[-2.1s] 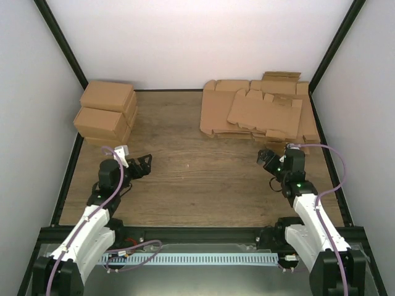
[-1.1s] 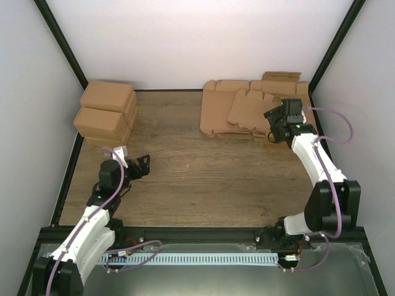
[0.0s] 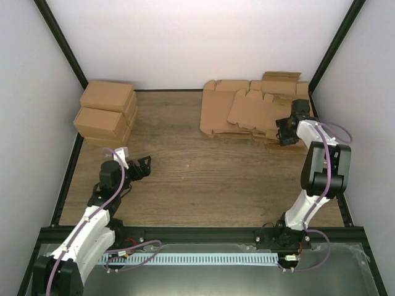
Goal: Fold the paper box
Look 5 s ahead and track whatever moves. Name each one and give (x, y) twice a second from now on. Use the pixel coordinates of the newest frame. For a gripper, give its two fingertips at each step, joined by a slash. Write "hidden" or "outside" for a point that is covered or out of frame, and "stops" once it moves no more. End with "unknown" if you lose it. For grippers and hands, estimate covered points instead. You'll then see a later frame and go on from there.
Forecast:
robot's right gripper: (279, 127)/(282, 141) (280, 129)/(281, 139) (282, 124)/(283, 127) (288, 120)/(289, 130) (283, 125)/(285, 137) (282, 125)/(284, 141) (281, 137)/(282, 142) (284, 131)/(284, 131) (285, 125)/(287, 137) (278, 107)/(290, 118) (266, 115)/(279, 120)

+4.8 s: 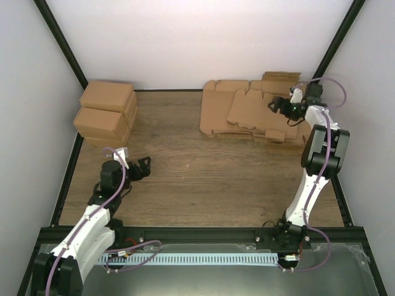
robot's right gripper: (269, 106)/(283, 112) (263, 120)/(273, 124) (266, 127)/(274, 129) (268, 125)/(282, 129) (269, 132)/(281, 137) (271, 128)/(284, 134) (276, 126)/(288, 131) (273, 129)/(281, 133) (271, 133)/(279, 137) (268, 134)/(273, 136) (248, 129)/(253, 129)

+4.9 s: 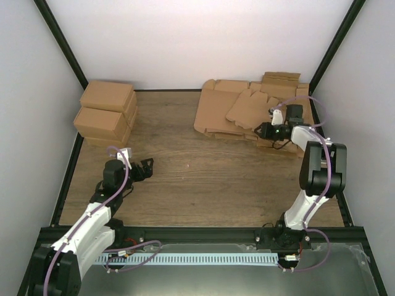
flat brown cardboard box blank: (264, 117) (264, 118) (264, 118) (264, 118) (264, 118) (264, 118) (265, 118) (267, 116) (273, 110) (246, 113) (209, 163)
robot's left gripper: (135, 163)/(153, 159) (135, 163)/(153, 159) (135, 164)/(153, 160) (136, 164)/(154, 161) (137, 165)/(155, 162) (137, 164)/(156, 161) (137, 164)/(155, 161) (137, 164)/(155, 161) (137, 164)/(155, 161) (135, 161)/(153, 158) (112, 152)/(129, 142)
robot's right gripper: (255, 131)/(260, 132) (246, 124)/(254, 123) (261, 127)/(270, 124) (265, 122)/(276, 116) (262, 131)/(271, 127) (263, 131)/(268, 128) (262, 133)/(266, 131) (263, 134)/(263, 134) (269, 120)/(270, 119) (233, 95)/(233, 95) (188, 171)/(189, 171)

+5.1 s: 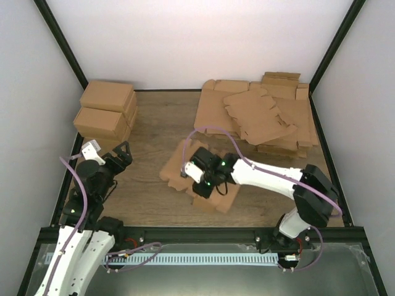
flat brown cardboard box blank: (201, 176) (207, 184) (210, 189) (210, 189) (209, 189) (208, 188) (206, 186) (202, 182) (191, 183) (181, 185) (181, 186)
robot's left gripper: (110, 153)/(127, 143) (123, 160)/(141, 150) (156, 171)/(173, 165) (164, 172)/(182, 168) (164, 172)/(181, 168) (167, 169)/(184, 165) (164, 170)/(182, 167) (165, 183)/(182, 179) (160, 195)/(179, 189) (150, 176)/(168, 167) (157, 159)/(177, 155)
robot's right gripper: (194, 191)/(195, 190) (185, 188)/(194, 174) (221, 185)/(233, 184) (233, 197)/(251, 204) (236, 200)/(255, 210) (227, 195)/(246, 204) (226, 188)/(246, 195) (221, 172)/(239, 176) (198, 151)/(215, 149) (184, 156)/(200, 147) (206, 159)/(228, 157)

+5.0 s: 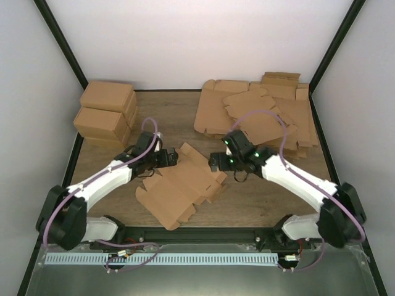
flat brown cardboard box blank: (181, 186) (181, 186) (184, 187) (188, 189) (192, 191) (192, 191) (192, 191) (192, 191) (194, 196) (194, 200) (195, 202)
robot's left gripper: (158, 158)/(178, 155) (159, 153)/(178, 151) (158, 163)/(176, 160) (159, 170)/(176, 165) (168, 193)/(185, 188) (158, 161)/(177, 156) (164, 151)/(182, 150) (177, 145)/(192, 147) (188, 155)/(198, 157) (188, 164)/(195, 166) (185, 165)/(192, 169)
robot's right gripper: (209, 163)/(231, 162) (216, 190)/(234, 197) (208, 187)/(223, 197) (206, 166)/(220, 174) (206, 151)/(223, 154) (215, 156)/(232, 156) (207, 198)/(214, 197) (210, 205)/(210, 205) (210, 202)/(210, 202) (214, 194)/(215, 194) (214, 192)/(214, 192)

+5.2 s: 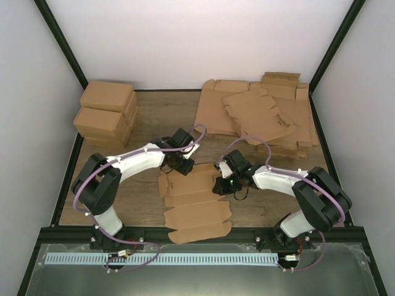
flat brown cardboard box blank: (196, 202) (207, 181) (203, 175) (205, 178) (208, 179) stops
robot's left gripper: (184, 165)/(191, 169) (181, 163)/(181, 163) (178, 158)/(179, 158) (181, 160)/(181, 160) (183, 159)/(183, 160) (187, 160)/(187, 160) (189, 160)/(189, 160) (182, 151)/(199, 161) (163, 166)/(183, 166) (164, 172)/(183, 171) (163, 174)/(182, 173)
robot's right gripper: (213, 191)/(214, 191) (214, 182)/(216, 181) (206, 168)/(210, 169) (199, 150)/(204, 154) (204, 143)/(209, 149) (201, 138)/(207, 146) (198, 139)/(203, 145) (198, 144)/(198, 144) (202, 148)/(205, 151) (214, 180)/(214, 180) (218, 194)/(218, 194)

